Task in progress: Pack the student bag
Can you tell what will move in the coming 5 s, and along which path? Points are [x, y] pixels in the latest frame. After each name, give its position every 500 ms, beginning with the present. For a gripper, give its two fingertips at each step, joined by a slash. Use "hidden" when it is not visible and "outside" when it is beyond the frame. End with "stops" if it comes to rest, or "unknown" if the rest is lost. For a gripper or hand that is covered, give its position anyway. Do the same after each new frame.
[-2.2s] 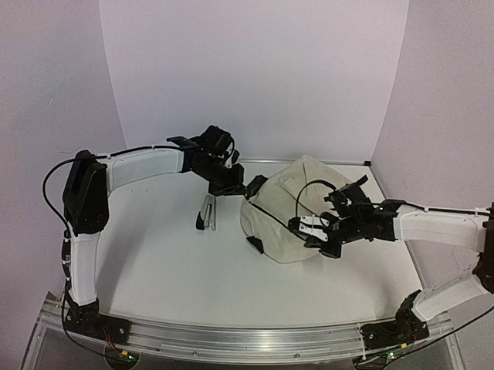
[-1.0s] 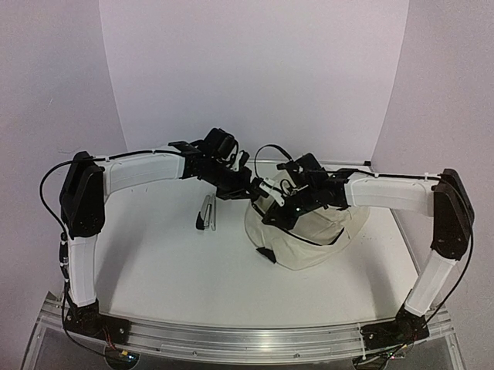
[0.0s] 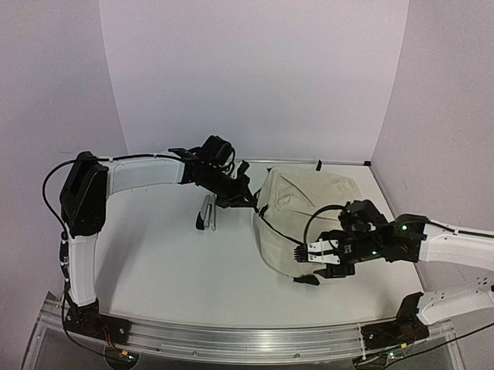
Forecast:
cream backpack: [307, 221] [306, 223] [306, 223] [307, 221] [307, 220] [306, 224] [305, 226] [303, 227] [303, 228] [301, 233] [280, 233]
robot's left gripper: [255, 204]/[255, 204] [259, 198]/[259, 198] [260, 197]/[260, 197] [266, 194]/[266, 194] [262, 193]/[262, 193] [265, 192]/[265, 192] [267, 199]/[269, 197] [213, 186]/[234, 174] [254, 235]/[269, 232] [249, 217]/[250, 217] [238, 184]/[254, 178]
robot's right gripper: [314, 270]/[313, 247] [264, 233]/[272, 218] [263, 226]/[263, 226] [266, 257]/[268, 250] [266, 225]/[279, 208] [267, 227]/[267, 227] [263, 235]/[264, 233] [270, 175]/[291, 163] [312, 172]/[328, 173] [329, 206]/[340, 206] [332, 225]/[342, 219]

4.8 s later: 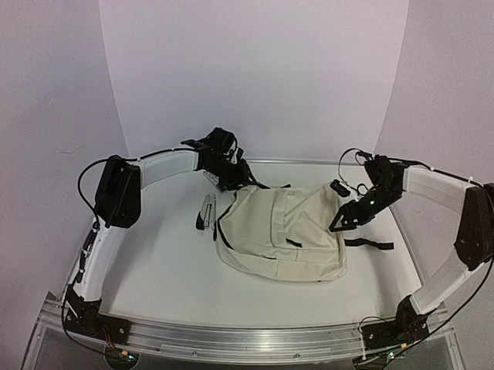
cream backpack: [281, 233] [279, 233] [284, 233] [295, 233] [299, 234] stops
robot's left gripper: [247, 187]/[255, 184] [215, 202]/[234, 195] [239, 217]/[241, 217] [247, 205]/[260, 201] [219, 220]/[239, 211] [240, 239]/[256, 233] [245, 239]/[245, 239] [242, 239]/[242, 239] [238, 241]/[238, 241] [244, 228]/[259, 226] [265, 230]/[280, 228]
robot's right gripper: [331, 228]/[341, 225] [321, 198]/[332, 189] [320, 231]/[328, 219] [325, 243]/[331, 230] [293, 241]/[299, 227] [286, 242]/[288, 239] [291, 233]/[292, 231] [292, 236]/[293, 235] [302, 220]/[302, 220] [300, 222]/[300, 222] [298, 223]/[298, 223]

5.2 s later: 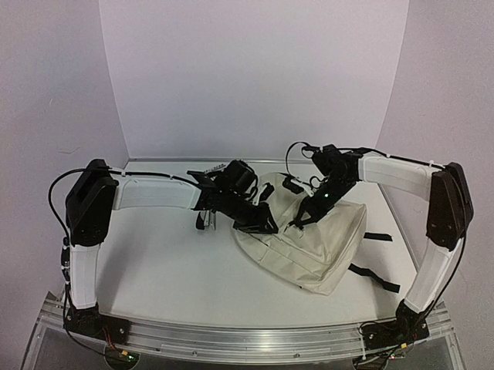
pack of colored markers: [224, 178] [224, 178] hidden [224, 178] [224, 178] [224, 178] [224, 178] [211, 186] [190, 204] [177, 228] [187, 263]
gray and black stapler: [207, 213] [207, 213] [207, 213] [207, 213] [207, 213] [207, 213] [207, 213] [207, 213] [207, 221] [208, 227] [208, 227]
robot's left gripper: [272, 232]/[276, 231] [271, 234]/[271, 234] [276, 229]/[280, 229] [215, 177]/[234, 171] [202, 178]/[216, 174] [213, 185]/[225, 181] [212, 187]/[222, 184] [200, 194]/[208, 193] [177, 218]/[185, 217] [162, 242]/[170, 242] [165, 279]/[175, 280]
robot's right gripper: [298, 223]/[298, 223] [316, 197]/[316, 197] [321, 186]/[322, 185] [321, 168]/[339, 163] [328, 171]/[346, 166] [330, 177]/[349, 172] [331, 178]/[351, 173] [332, 179]/[352, 173] [327, 180]/[346, 174] [298, 190]/[313, 180] [252, 202]/[266, 192]

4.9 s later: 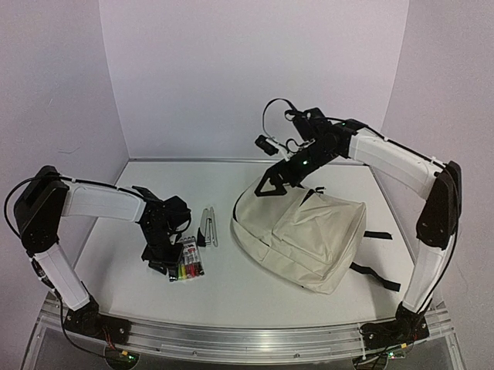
pack of colored markers: [184, 258] [195, 277] [200, 273] [201, 271] [209, 268] [211, 270] [214, 271] [208, 269] [189, 244] [239, 203] [240, 179]
robot's left gripper: [166, 273]/[176, 274] [176, 292]/[189, 295] [180, 269]/[200, 264] [169, 280]/[184, 268] [191, 266]/[199, 257] [193, 266]/[199, 261] [195, 271]/[203, 263] [201, 268]/[205, 262] [183, 244]/[184, 242] [240, 203]/[242, 202] [235, 178]/[238, 177]
robot's right gripper: [258, 193]/[272, 183] [255, 236]/[269, 226] [237, 250]/[253, 240] [217, 270]/[234, 263] [214, 272]/[227, 268] [217, 270]/[227, 269] [216, 269]/[226, 268] [212, 271]/[221, 269] [206, 249]/[219, 245] [288, 189]/[308, 187] [345, 214]/[370, 219]

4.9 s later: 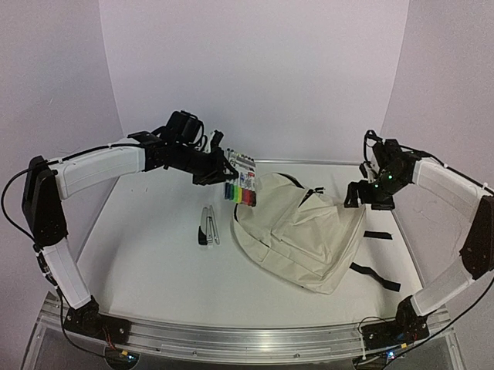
cream backpack: [298, 232] [298, 232] [293, 226] [284, 229] stops
pack of colored markers: [240, 178] [239, 182] [237, 182] [236, 186] [237, 187] [234, 186] [232, 185] [231, 185] [248, 192] [267, 211] [277, 202]
robot's left gripper: [235, 177]/[237, 176] [234, 181]/[237, 179] [232, 181]/[234, 180] [229, 185]/[232, 184] [231, 186]/[234, 185] [230, 185]/[232, 184] [226, 182]/[229, 181] [225, 184]/[227, 182] [237, 187]/[240, 185] [263, 212]/[265, 210] [267, 198]/[268, 195]
robot's right gripper: [344, 205]/[370, 208] [345, 232]/[352, 235] [348, 216]/[348, 216] [320, 207]/[321, 206] [314, 180]/[331, 170] [295, 204]/[307, 197] [276, 225]/[291, 215] [277, 222]/[287, 217] [293, 204]/[293, 204] [294, 200]/[294, 200] [293, 200]/[293, 200]

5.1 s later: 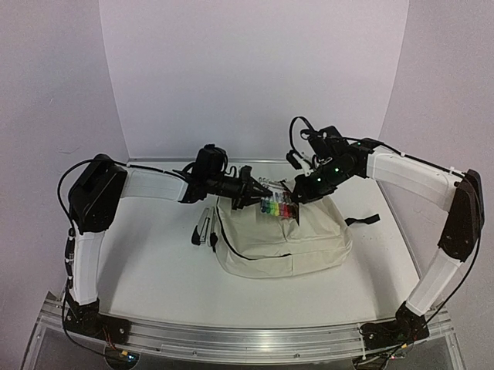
pack of colored markers: [279, 199] [285, 201] [280, 205] [286, 206] [295, 206] [302, 207] stops
robot's left gripper: [270, 196]/[271, 193] [274, 204]/[280, 197] [264, 207]/[271, 201] [278, 205]/[279, 203] [292, 208]/[293, 206] [289, 218]/[296, 212] [228, 189]/[246, 177] [184, 228]/[208, 221] [193, 228]/[216, 223] [197, 231]/[212, 226] [198, 230]/[210, 226]

